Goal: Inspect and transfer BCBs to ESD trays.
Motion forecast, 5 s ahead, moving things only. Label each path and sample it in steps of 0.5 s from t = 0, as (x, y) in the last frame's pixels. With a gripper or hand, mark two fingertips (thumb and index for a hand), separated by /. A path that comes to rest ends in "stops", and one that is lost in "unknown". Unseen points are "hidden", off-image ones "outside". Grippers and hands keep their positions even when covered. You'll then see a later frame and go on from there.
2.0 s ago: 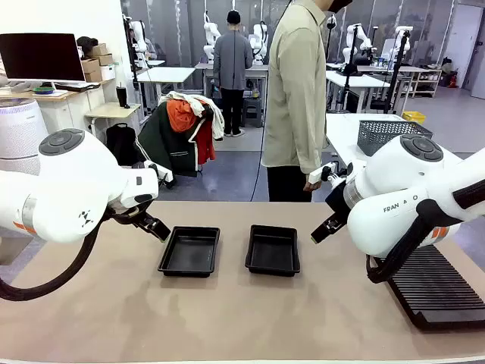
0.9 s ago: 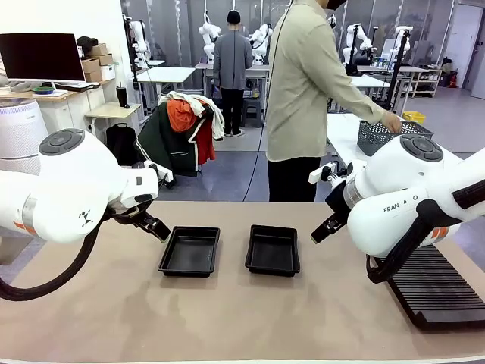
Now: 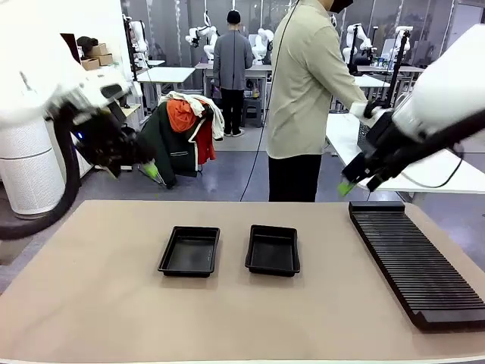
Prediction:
hand on the left: (394, 136)/(399, 141) (395, 88)/(399, 92) (392, 78)/(396, 82) (379, 90)/(381, 94) (358, 111)/(359, 115) (378, 93)/(381, 96) (384, 92)/(387, 96) (385, 92)/(389, 96) (387, 92)/(390, 97) (388, 91)/(393, 96) (396, 81)/(397, 91)
hand on the right: outside outside (384, 76)/(393, 74) (383, 82)/(394, 78) (380, 93)/(397, 85) (379, 89)/(395, 84) (380, 88)/(388, 87) (378, 88)/(386, 87) (376, 87)/(384, 87) (375, 86)/(383, 85) outside
robot's left gripper: (153, 173)/(119, 173) (131, 126)/(94, 137) (113, 107)/(76, 126) (108, 96)/(69, 116) (103, 87)/(64, 106) (103, 84)/(63, 103) (103, 85)/(62, 103) stops
robot's right gripper: (368, 189)/(342, 191) (415, 160)/(387, 147) (439, 142)/(413, 117) (455, 128)/(429, 101) (472, 107)/(444, 79) (477, 104)/(447, 78) outside/(455, 78) stops

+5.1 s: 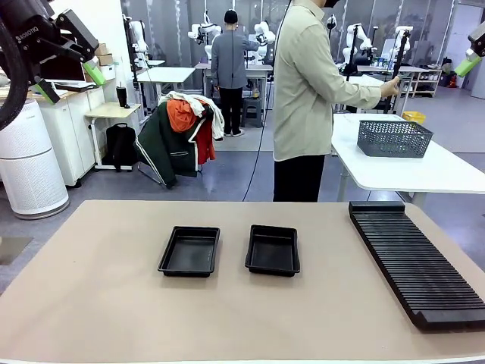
green circuit board: (390, 86) (391, 86) (389, 86) (369, 99) (337, 120) (350, 153) (375, 190) (400, 226) (405, 236) stops
hand on the left: (398, 78)/(398, 89) (394, 89)/(392, 94) (391, 88)/(390, 93) (370, 97)/(369, 103) (336, 113)/(336, 122) (310, 134)/(308, 140) (286, 155)/(283, 159) (261, 176)/(257, 178) (251, 181)/(248, 184) (244, 190)/(242, 192) (251, 197)/(248, 200)
hand on the right: outside outside outside outside (330, 114)/(334, 116) (351, 144)/(356, 145) (377, 182)/(384, 182) (403, 219)/(411, 219) (406, 220)/(418, 226) (364, 189)/(374, 197) (332, 166)/(337, 172)
robot's left gripper: (101, 83)/(60, 101) (102, 72)/(62, 91) stops

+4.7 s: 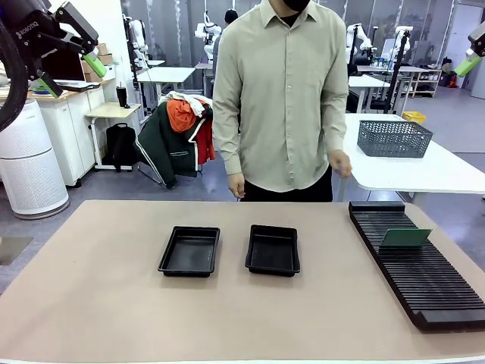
hand on the left: (242, 195)/(239, 198) (257, 198)/(254, 201) (306, 177)/(304, 183) (356, 137)/(354, 145) (387, 126)/(388, 134) (393, 134)/(397, 141) (397, 112)/(401, 120) (400, 80)/(402, 87) (390, 77)/(395, 82) (380, 88)/(383, 93) (375, 97)/(377, 101)
hand on the right: (337, 170)/(343, 177) (328, 164)/(333, 168) outside outside outside outside outside outside (377, 76)/(386, 72) (379, 87)/(393, 81) (378, 94)/(394, 89)
robot's right gripper: outside/(456, 76) outside/(456, 76) outside/(470, 95) (475, 122)/(465, 134) (454, 152)/(461, 172) (437, 177)/(453, 199) (418, 196)/(435, 218) (407, 208)/(422, 230) (403, 214)/(417, 235) (401, 219)/(414, 240) (400, 219)/(413, 241)

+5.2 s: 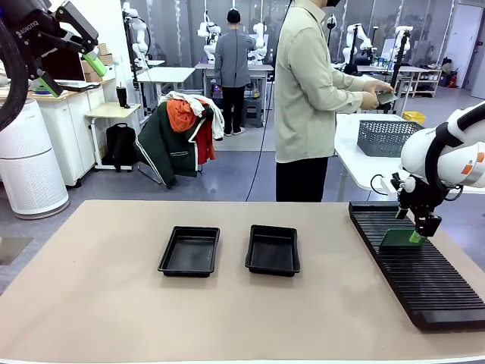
green circuit board: (405, 237) (405, 237) (405, 237) (405, 237) (405, 237) (405, 237) (405, 237) (404, 237) (404, 237) (406, 232) (418, 211)
green circuit board: (386, 98) (390, 89) (388, 86) (386, 86) (383, 88) (382, 93) (383, 90) (387, 86) (389, 81) (386, 83) (374, 96)
hand on the left: (376, 99)/(378, 103) (383, 91)/(386, 95) (385, 87)/(388, 91) (385, 86)/(388, 91) (383, 89)/(386, 94) (381, 92)/(383, 99) (380, 90)/(387, 100) (390, 83)/(393, 92) (389, 83)/(392, 89) (383, 84)/(386, 91) (359, 92)/(362, 103)
hand on the right: (377, 94)/(393, 91) (380, 87)/(389, 86) (376, 83)/(384, 82) (372, 84)/(380, 82) (367, 85)/(374, 83) outside (361, 87)/(368, 86) (351, 92)/(357, 93) outside outside (367, 99)/(377, 97)
robot's right gripper: (400, 219)/(413, 241) (402, 221)/(414, 241) (404, 224)/(416, 243) (404, 226)/(415, 243) (405, 229)/(414, 243) (406, 232)/(412, 241) (408, 234)/(411, 239) (409, 236)/(410, 238) (409, 237)/(410, 237) (409, 237)/(410, 237) (419, 216)/(419, 217)

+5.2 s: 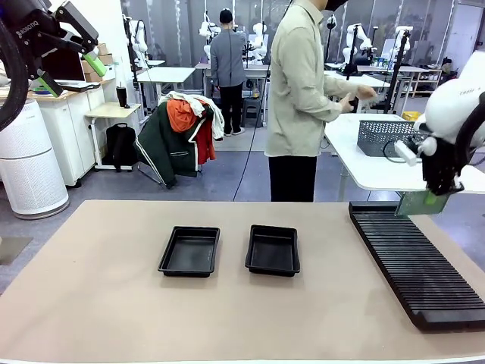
green circuit board: (423, 202) (446, 171) (452, 159) (452, 158) (452, 158) (432, 161) (383, 170) (327, 181) (270, 206) (225, 220) (200, 226)
hand on the left: (350, 95)/(353, 108) (322, 146)/(320, 155) (295, 172)/(292, 178) (289, 172)/(286, 178) (291, 171)/(288, 178) (352, 132)/(350, 139) outside outside outside (402, 127)/(408, 133) outside
hand on the right: (367, 99)/(377, 97) (367, 124)/(376, 125) (358, 114)/(367, 113) outside outside outside outside outside outside outside outside
robot's right gripper: (428, 201)/(429, 201) (452, 169)/(453, 169) (459, 156)/(460, 156) (458, 156)/(458, 157) (458, 156)/(458, 157) (442, 161)/(443, 162) (386, 168)/(386, 168) (326, 186)/(326, 186) (269, 209)/(269, 208) (222, 223)/(221, 223) (201, 228)/(200, 228)

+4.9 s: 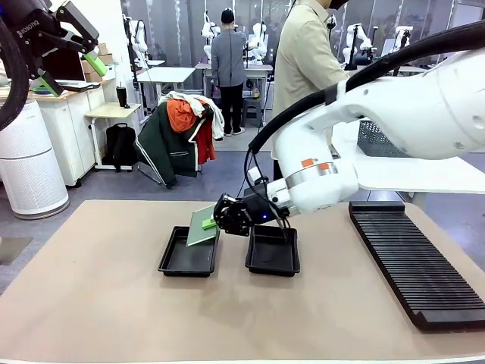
green circuit board: (202, 224) (190, 234) (187, 241) (186, 247) (186, 249) (186, 249) (188, 250) (190, 250) (191, 252) (192, 256) (192, 256)
hand on the left: outside (385, 78)/(388, 83) outside outside outside outside outside (377, 86)/(381, 90) outside outside outside
robot's right gripper: (203, 227)/(203, 227) (191, 235)/(191, 234) (187, 241)/(187, 241) (187, 247)/(187, 246) (187, 248)/(187, 247) (187, 247)/(186, 246) (190, 250)/(185, 247) (198, 251)/(182, 242) (213, 241)/(186, 230) (229, 228)/(197, 222) (232, 224)/(199, 219)

